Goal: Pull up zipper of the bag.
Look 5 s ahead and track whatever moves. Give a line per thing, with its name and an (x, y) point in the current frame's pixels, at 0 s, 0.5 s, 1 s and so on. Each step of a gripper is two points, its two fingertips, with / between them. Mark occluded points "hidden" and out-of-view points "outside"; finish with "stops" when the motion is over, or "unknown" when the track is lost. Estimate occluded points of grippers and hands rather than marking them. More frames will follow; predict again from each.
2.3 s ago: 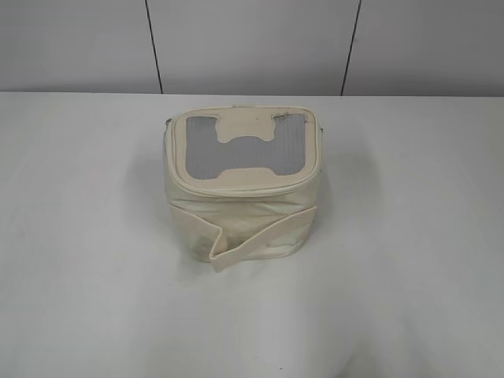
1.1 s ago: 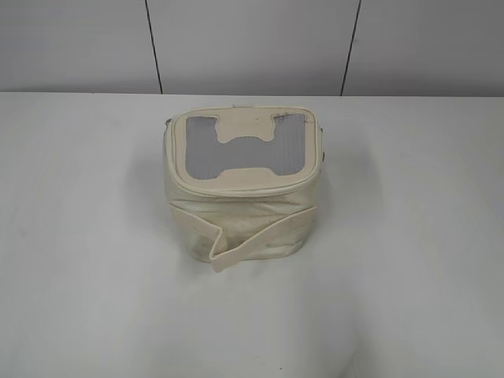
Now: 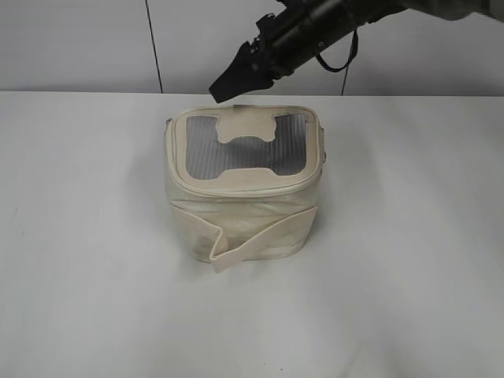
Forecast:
robot's left gripper: outside outside (62, 76)/(76, 77) (108, 108)/(118, 118) (155, 130)/(164, 151) (165, 124)/(172, 144) (165, 126)/(172, 147) (170, 127)/(176, 142) (158, 149)/(158, 149) (133, 161)/(133, 161) (152, 203)/(153, 204)
robot's right gripper: (212, 95)/(221, 89) (211, 116)/(214, 115) stops

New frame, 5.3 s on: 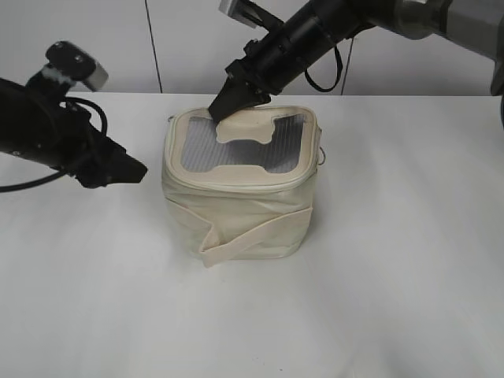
metal ring zipper pull: (169, 127) (169, 127) (172, 125) (173, 124) (173, 124) hidden hidden (152, 152) (172, 188) (208, 224) (255, 220)
robot's left gripper: (123, 156)/(141, 174) (147, 142)/(159, 161) (157, 128)/(171, 148) (164, 131)/(177, 147) (172, 129)/(181, 140) (181, 134)/(181, 134) (160, 149)/(160, 149) (140, 160)/(140, 161) (173, 228)/(174, 229) (211, 257)/(211, 259) (270, 247)/(271, 249)

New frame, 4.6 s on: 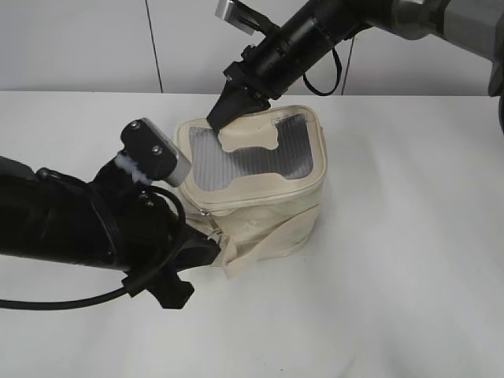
metal ring zipper pull: (213, 228) (256, 220) (261, 220) (259, 223) (259, 223) (259, 221) stops
robot's left gripper: (215, 254)/(216, 255) (273, 247)/(274, 249) (222, 225)/(238, 249) (222, 62)/(234, 69) (266, 83)/(276, 93) (264, 105)/(275, 115) (269, 114)/(270, 115) stops
robot's right gripper: (213, 122)/(215, 122) (213, 121)/(215, 121) (254, 84)/(268, 88) (350, 111)/(361, 116) (342, 144)/(357, 145) (341, 144)/(356, 143) (341, 152)/(356, 142) (316, 168)/(331, 156) (302, 165)/(318, 152) (302, 149)/(302, 149) (323, 175)/(324, 175)

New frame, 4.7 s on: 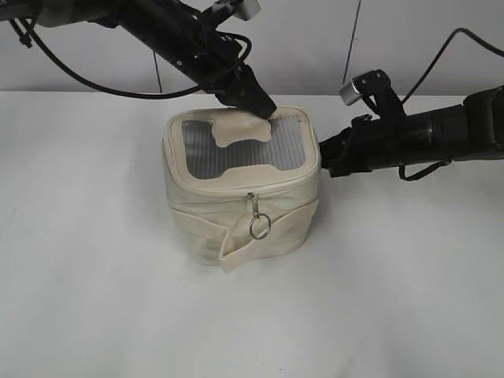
cream fabric bag with mesh lid: (242, 184) (244, 185) (243, 185) (238, 181) (233, 175) stops
metal ring zipper pull: (258, 217) (260, 219) (256, 218) (238, 212) (221, 198) (222, 201) (228, 209) stops
metal ring zipper pull: hidden (335, 180) (297, 203) (253, 211) hidden hidden (245, 209) stops
robot's left gripper: (267, 113)/(268, 114) (267, 114)/(268, 115) (267, 113)/(269, 114) (274, 116)/(276, 117) (273, 110)/(274, 110) (267, 104)/(280, 104) (226, 81)/(239, 81) outside outside stops
robot's right gripper: (305, 159)/(305, 159) (333, 191)/(333, 191) (309, 240)/(309, 240) (220, 240)/(221, 239) (207, 213)/(208, 213) (220, 262)/(241, 250) (310, 272)/(341, 257) outside outside stops

